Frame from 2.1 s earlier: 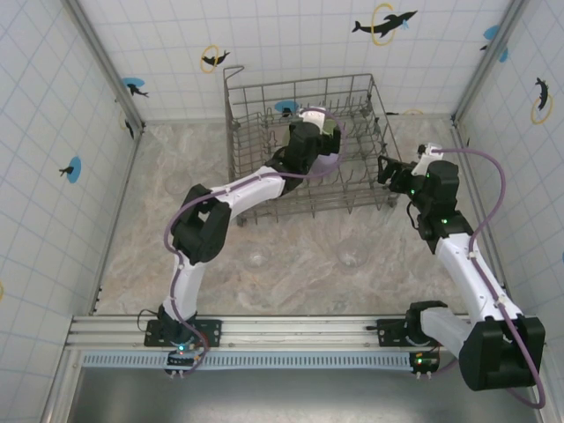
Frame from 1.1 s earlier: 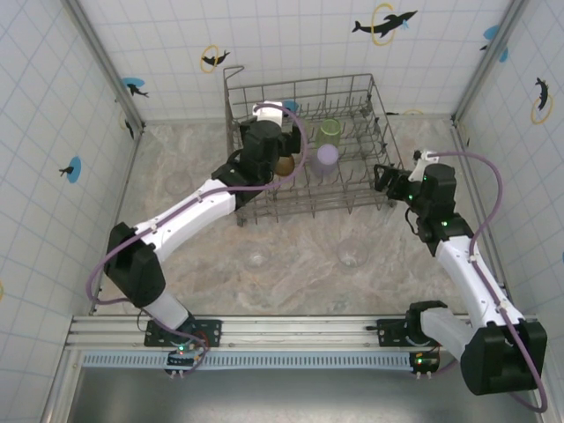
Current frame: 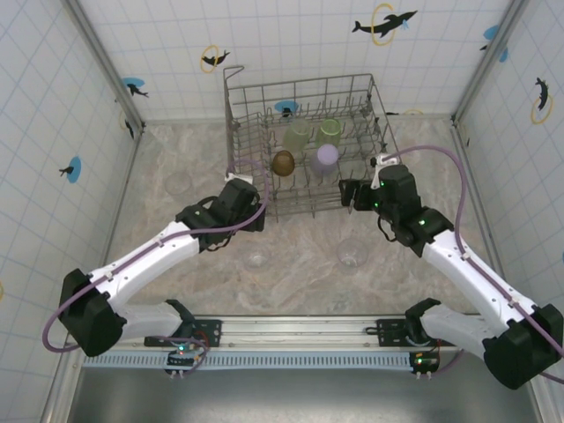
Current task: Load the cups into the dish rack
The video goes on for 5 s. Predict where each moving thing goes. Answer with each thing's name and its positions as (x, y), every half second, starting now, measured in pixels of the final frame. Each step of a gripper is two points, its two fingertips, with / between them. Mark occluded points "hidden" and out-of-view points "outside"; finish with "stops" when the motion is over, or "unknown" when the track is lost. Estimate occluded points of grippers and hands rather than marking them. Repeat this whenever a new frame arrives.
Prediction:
small clear plastic cup: (256, 256) (256, 256) (256, 256) (255, 256) (255, 256) (256, 250) (267, 228) (283, 196) (295, 165) (301, 135) (300, 116)
robot's left gripper: (232, 207)/(261, 210) (236, 231)/(257, 233) (236, 239)/(255, 240) (236, 242)/(254, 244) (238, 252)/(249, 254) (245, 254)/(246, 254) (255, 228)/(256, 228) (265, 199)/(265, 199) (281, 159)/(281, 159) (287, 135)/(287, 135) (291, 115)/(291, 115)
robot's right gripper: (341, 182)/(373, 183) (338, 182)/(370, 182) (336, 183)/(368, 183) (334, 185)/(366, 184) (334, 182)/(365, 182) (334, 182)/(365, 182) (333, 183)/(365, 182) (328, 176)/(360, 174) (333, 163)/(364, 163) (338, 148)/(365, 152) (344, 135)/(366, 142)

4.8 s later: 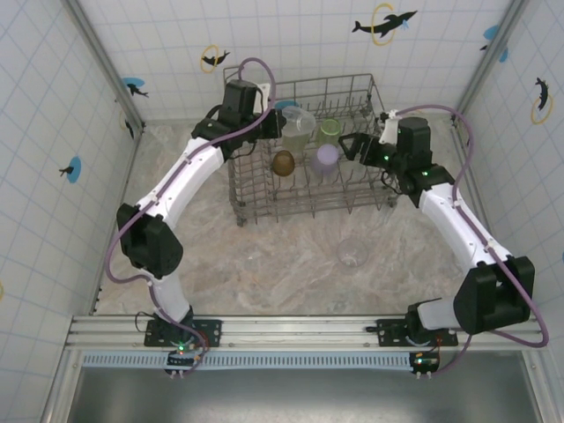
small clear plastic cup: (298, 121) (303, 109) (308, 105) (308, 107) (312, 109) (312, 110) (323, 108) (333, 105) (343, 99) (354, 104) (358, 115)
robot's left gripper: (285, 122)/(286, 122) (291, 111)/(291, 111) (299, 107)/(300, 107) (300, 113)/(300, 113) (305, 113)/(305, 113) (306, 115)/(306, 115) (299, 125)/(305, 121) (283, 123)/(295, 117) (253, 123)/(273, 118) (230, 133)/(257, 130) (222, 136)/(251, 132)
robot's right gripper: (340, 139)/(365, 145) (343, 125)/(361, 132) (335, 115)/(346, 125) (327, 100)/(330, 114) (320, 92)/(319, 109) (319, 94)/(317, 104) (328, 92)/(326, 103) (343, 86)/(343, 97) (349, 77)/(354, 87) (348, 80)/(362, 86) (349, 94)/(367, 97)

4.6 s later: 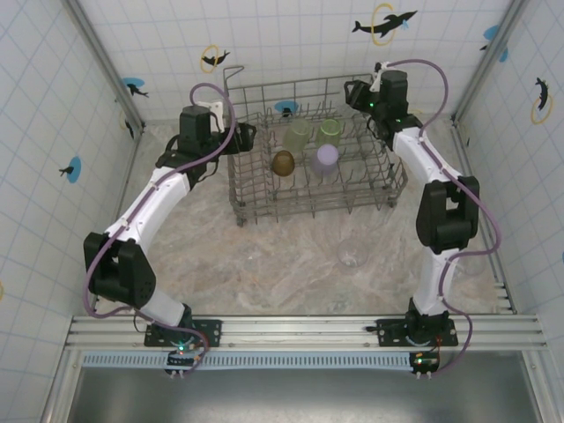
small clear plastic cup: (356, 106) (358, 117) (361, 129) (357, 133) (354, 134) stops
robot's left gripper: (227, 133)/(255, 130) (222, 137)/(250, 133) (219, 140)/(247, 135) (217, 140)/(246, 136) (212, 140)/(242, 136) (206, 146)/(236, 140) (197, 149)/(228, 143) (182, 155)/(213, 145) (160, 157)/(190, 144) (178, 177)/(197, 168) (189, 184)/(198, 180)
robot's right gripper: (347, 84)/(362, 89) (350, 95)/(368, 98) (354, 108)/(371, 110) (352, 115)/(369, 117) (346, 116)/(367, 118) (341, 115)/(368, 119) (352, 96)/(383, 101) (351, 137)/(383, 142) (348, 154)/(379, 159) (349, 160)/(379, 165) (350, 160)/(380, 165)

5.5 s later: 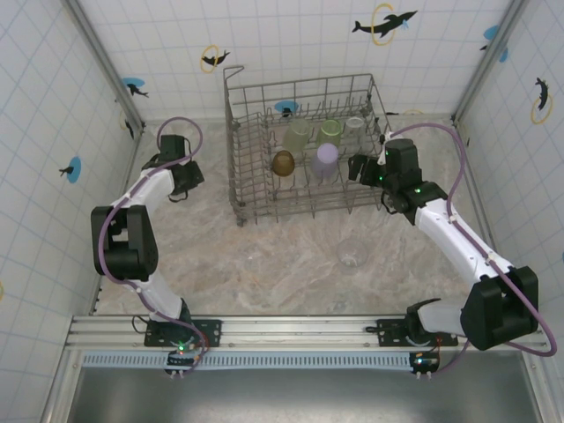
large clear plastic cup: (178, 184) (178, 183) (179, 167) (182, 134) (207, 117) (234, 116) (262, 115) (271, 113) (280, 114) (284, 115) (285, 118)
robot's left gripper: (192, 181)/(193, 181) (192, 177)/(193, 177) (190, 154)/(191, 154) (188, 127)/(188, 127) (207, 117)/(207, 117) (238, 117)/(239, 117) (259, 116)/(260, 116) (264, 112)/(265, 112) (278, 117)/(278, 117) (278, 116)/(278, 116) (276, 119)/(283, 119)
robot's right gripper: (350, 160)/(381, 165) (350, 160)/(380, 166) (345, 162)/(375, 168) (338, 160)/(367, 165) (324, 154)/(348, 161) (313, 137)/(332, 148) (304, 126)/(316, 141) (295, 110)/(299, 128) (290, 104)/(291, 123) (295, 101)/(293, 115) (295, 103)/(293, 117)

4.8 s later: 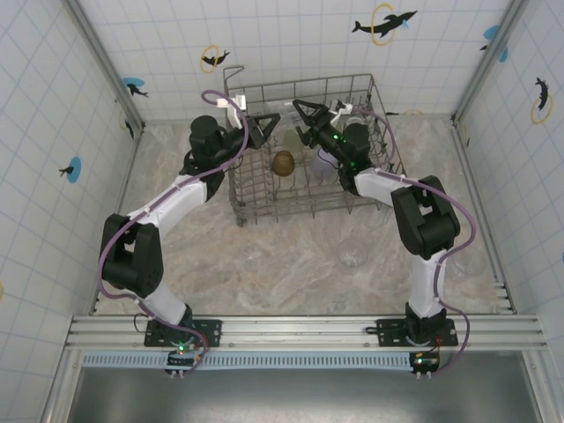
large clear plastic cup: (284, 115) (288, 121) (282, 138) (273, 161) (269, 177) (261, 183) (257, 187) (253, 190) stops
robot's left gripper: (277, 117)/(280, 117) (267, 118)/(282, 118) (240, 115)/(265, 115) (231, 119)/(258, 118) (224, 123)/(252, 120) (219, 126)/(247, 122) (215, 128)/(244, 123) stops
robot's right gripper: (295, 101)/(293, 115) (295, 106)/(298, 118) (274, 127)/(288, 127) (263, 155)/(277, 146) (260, 176)/(272, 163) (252, 185)/(262, 169) (248, 188)/(258, 171) (241, 191)/(250, 174) (239, 192)/(248, 175) (239, 191)/(248, 173) (240, 192)/(252, 169)

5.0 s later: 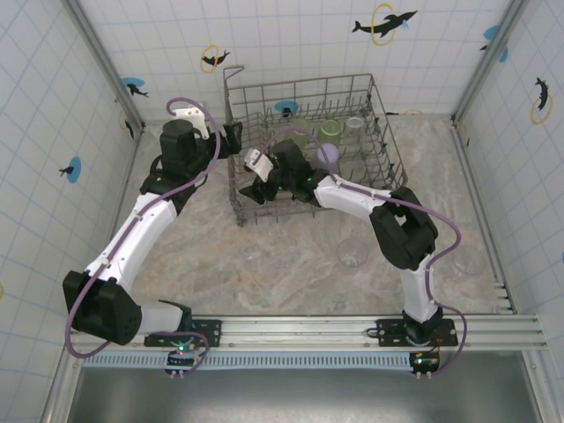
small clear plastic cup: (353, 130) (353, 133) (352, 133) (352, 133) (352, 133) (353, 133) (355, 138) (357, 144) (359, 149) stops
large clear plastic cup: (251, 191) (254, 199) (254, 199) (254, 199) (254, 199) (253, 198) (249, 197) (244, 195) stops
green cup: (329, 135) (328, 138) (328, 138) (328, 138) hidden (328, 137) (328, 141) (329, 144) stops
lavender cup: (324, 161) (326, 164) (326, 164) (326, 164) (326, 164) (325, 165) (324, 168) stops
robot's left gripper: (211, 129)/(240, 125) (211, 129)/(240, 125) (211, 131)/(241, 127) (208, 135)/(238, 130) (212, 145)/(234, 141) (226, 137)/(226, 137) (226, 125)/(226, 125) (227, 131)/(237, 129) (228, 127)/(229, 126) (229, 125)/(230, 125) (225, 122)/(235, 117)
robot's right gripper: (240, 192)/(252, 169) (243, 197)/(257, 171) (245, 190)/(262, 164) (258, 165)/(281, 144) (283, 151)/(312, 134) (321, 157)/(356, 148) (344, 198)/(379, 197) (355, 213)/(389, 215) (358, 229)/(391, 232) (356, 250)/(383, 253) (357, 248)/(371, 250)

